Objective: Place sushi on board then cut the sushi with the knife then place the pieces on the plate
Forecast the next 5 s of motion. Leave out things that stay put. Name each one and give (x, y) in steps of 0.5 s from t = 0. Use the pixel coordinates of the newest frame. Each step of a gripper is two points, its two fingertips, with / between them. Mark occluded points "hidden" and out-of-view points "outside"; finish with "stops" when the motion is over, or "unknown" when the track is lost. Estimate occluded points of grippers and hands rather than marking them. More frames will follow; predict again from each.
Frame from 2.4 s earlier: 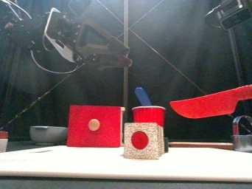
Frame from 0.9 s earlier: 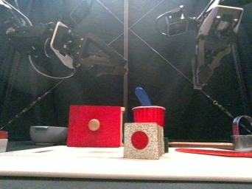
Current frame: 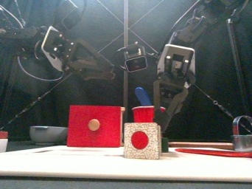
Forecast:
green toy sushi slice: (159, 145) (163, 140) (164, 142) (164, 144) stops
left gripper: (114, 77)/(113, 68) (114, 76)/(113, 68) (114, 77)/(113, 68) (114, 78)/(114, 69) (114, 78)/(114, 69) (114, 78)/(114, 70) (114, 78)/(114, 70) (115, 77)/(115, 69) (115, 77)/(116, 68) (112, 76)/(112, 67) (104, 73)/(104, 64)
right gripper: (160, 132)/(163, 132) (161, 129)/(160, 131) (161, 129)/(160, 132) (169, 124)/(167, 125) (170, 115)/(167, 116) (164, 108)/(160, 108) (174, 96)/(170, 95) (181, 85)/(176, 100) (177, 109)/(171, 121) (166, 129)/(167, 137) (166, 138)/(168, 142)

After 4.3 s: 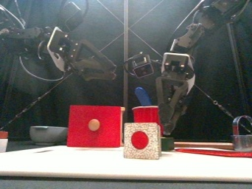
green toy sushi slice: (164, 144) (164, 144) (164, 144) (177, 133) (185, 126) (178, 132) (178, 135) (177, 139) stops
left gripper: (115, 77)/(116, 68) (108, 74)/(107, 65) (100, 72)/(99, 62) (96, 71)/(96, 61) (96, 72)/(96, 62) (97, 72)/(97, 62) (98, 71)/(98, 61) stops
right gripper: (166, 125)/(167, 135) (166, 134)/(168, 140) (166, 144)/(168, 145) (179, 137)/(180, 135) (186, 129)/(187, 128) (179, 136)/(180, 134) (179, 136)/(181, 135) (180, 131)/(183, 130) (185, 111)/(184, 115) (163, 98)/(161, 103) (146, 105)/(146, 108)

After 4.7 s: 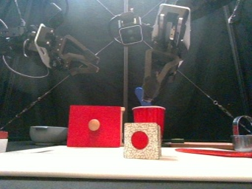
toy sushi slice with red centre: (146, 141) (146, 141) (146, 141) (146, 141) (146, 141) hidden hidden (167, 108) (190, 119) (190, 133) (188, 138)
two-slice toy sushi block: (142, 140) (142, 140) (142, 140) (142, 140) (143, 141) (149, 141) (152, 140) (152, 137) stops
left gripper: (98, 70)/(99, 60) (98, 72)/(98, 61) (97, 73)/(97, 63) (96, 74)/(96, 64) (95, 75)/(96, 66) (95, 76)/(95, 67) (94, 77)/(95, 68) (93, 78)/(94, 68) (93, 78)/(94, 69) (92, 80)/(93, 70) (92, 80)/(93, 71)
right gripper: (148, 100)/(146, 102) (145, 109)/(146, 112) (142, 118)/(146, 122) (140, 126)/(146, 130) (140, 129)/(146, 132) (143, 131)/(149, 134) (144, 119)/(150, 121) (161, 104)/(166, 106) (185, 117)/(191, 116) (185, 128)/(194, 129) (188, 122)/(191, 124)

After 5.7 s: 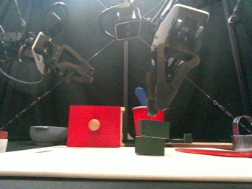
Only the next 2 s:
two-slice toy sushi block: (152, 137) (152, 137) (154, 95) (197, 119) (209, 134)
left gripper: (93, 80)/(94, 70) (92, 80)/(93, 71) (92, 81)/(93, 72) (90, 83)/(92, 74) (90, 86)/(92, 77)
right gripper: (161, 110)/(152, 116) (157, 130)/(150, 129) (158, 87)/(153, 90) (198, 115)/(198, 115) (203, 126)/(210, 126)

